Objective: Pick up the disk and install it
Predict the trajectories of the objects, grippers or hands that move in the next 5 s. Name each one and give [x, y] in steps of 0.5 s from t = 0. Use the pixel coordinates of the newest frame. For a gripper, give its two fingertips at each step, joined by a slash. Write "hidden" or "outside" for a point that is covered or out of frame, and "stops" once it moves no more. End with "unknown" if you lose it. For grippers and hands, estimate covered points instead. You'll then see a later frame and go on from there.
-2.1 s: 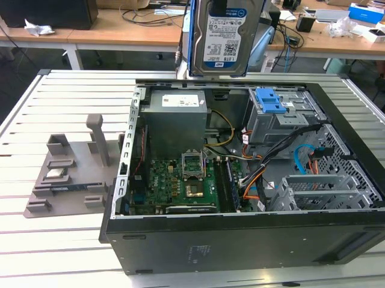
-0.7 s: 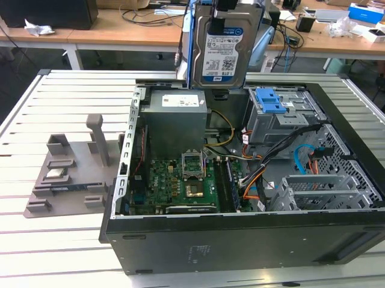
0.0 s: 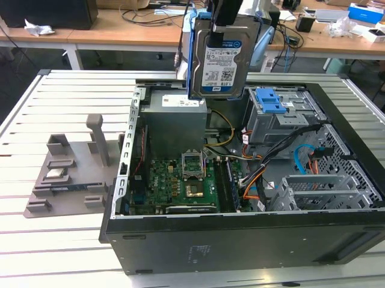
hard disk in blue caddy: [223, 56] [226, 70] [228, 80] [228, 85] [229, 90] [231, 96] [232, 102] [233, 108] [235, 118] [239, 131] [242, 143]
gripper: [214, 38]/[217, 45] [216, 52]/[219, 61] [218, 60]/[221, 69] [218, 64]/[222, 74] [219, 69]/[223, 79] [221, 74]/[225, 84] [222, 80]/[226, 91] [224, 86]/[228, 97] [226, 93]/[230, 105] [230, 108]/[235, 122] [234, 120]/[239, 135]

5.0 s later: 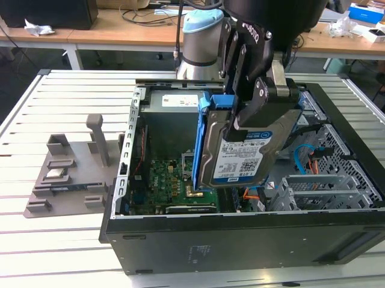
hard disk in blue caddy: [242, 143] [243, 144] [248, 144] [258, 144] [268, 144] [278, 144] [287, 143] [295, 143] [302, 143] [310, 143] [320, 143]
gripper: [234, 120]/[239, 135] [234, 120]/[239, 136] [240, 120]/[246, 136] [253, 120]/[260, 136] [264, 120]/[272, 136] [273, 120]/[281, 136] [281, 120]/[289, 136] [290, 120]/[299, 135] [297, 120]/[306, 135] [304, 120]/[313, 135] [314, 120]/[325, 135]

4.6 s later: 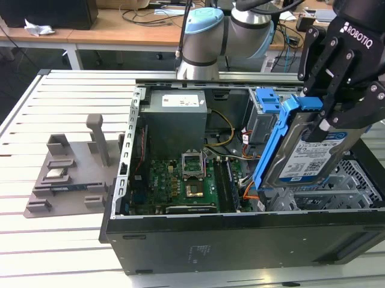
hard disk in blue caddy: [312, 143] [322, 143] [331, 143] [339, 143] [351, 143] [358, 143] [358, 143] [357, 144] [356, 146] [354, 146] [349, 147]
gripper: [306, 120]/[316, 135] [316, 120]/[327, 135] [325, 120]/[336, 135] [334, 120]/[346, 135] [350, 120]/[363, 135] [353, 120]/[365, 135] [353, 120]/[365, 135] [353, 120]/[365, 135] [350, 123]/[363, 138] [348, 122]/[359, 137] [345, 124]/[355, 138]

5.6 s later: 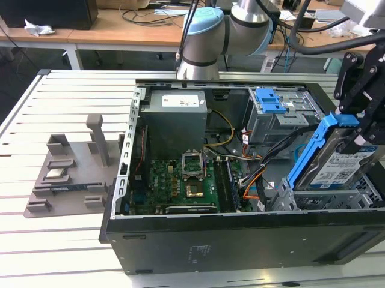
hard disk in blue caddy: [342, 155] [339, 158] [338, 160] [336, 162] [333, 166] [329, 172] [312, 197] [309, 202] stops
gripper: [339, 132]/[349, 147] [337, 136]/[346, 150] [335, 137]/[345, 151] [333, 140]/[343, 154] [331, 143]/[340, 158] [331, 144]/[340, 159] [330, 144]/[340, 159] [329, 142]/[341, 161] [331, 147]/[338, 157] [334, 152]/[335, 152] [334, 152]/[335, 152]

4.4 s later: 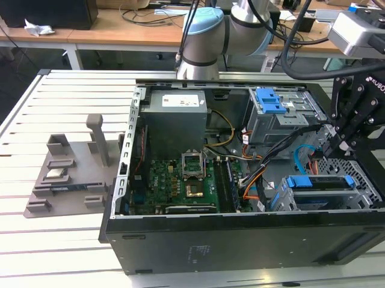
gripper: [334, 151]/[335, 152] [334, 152]/[335, 152] [334, 152]/[334, 152] [335, 152]/[335, 152] [338, 151]/[338, 152] [343, 152]/[343, 152] [345, 151]/[345, 151] [345, 149]/[345, 149] stops

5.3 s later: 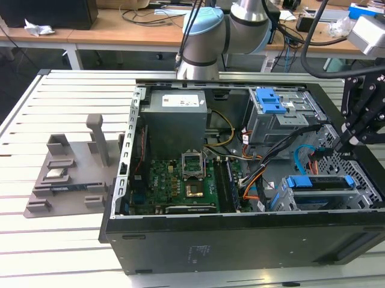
gripper: [343, 147]/[344, 147] [343, 152]/[343, 152] [346, 159]/[346, 160] [346, 161]/[346, 161] [346, 161]/[346, 161] [341, 152]/[341, 153] [331, 144]/[331, 145] [330, 141]/[331, 142] [330, 142]/[330, 142] [327, 141]/[331, 147] [326, 148]/[330, 154]

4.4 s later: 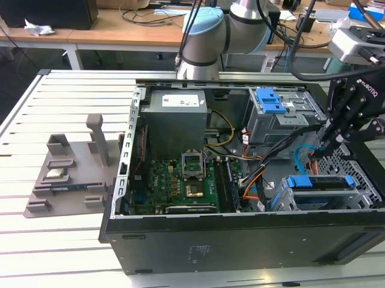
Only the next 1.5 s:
gripper: [328, 139]/[332, 145] [326, 148]/[330, 154] stops

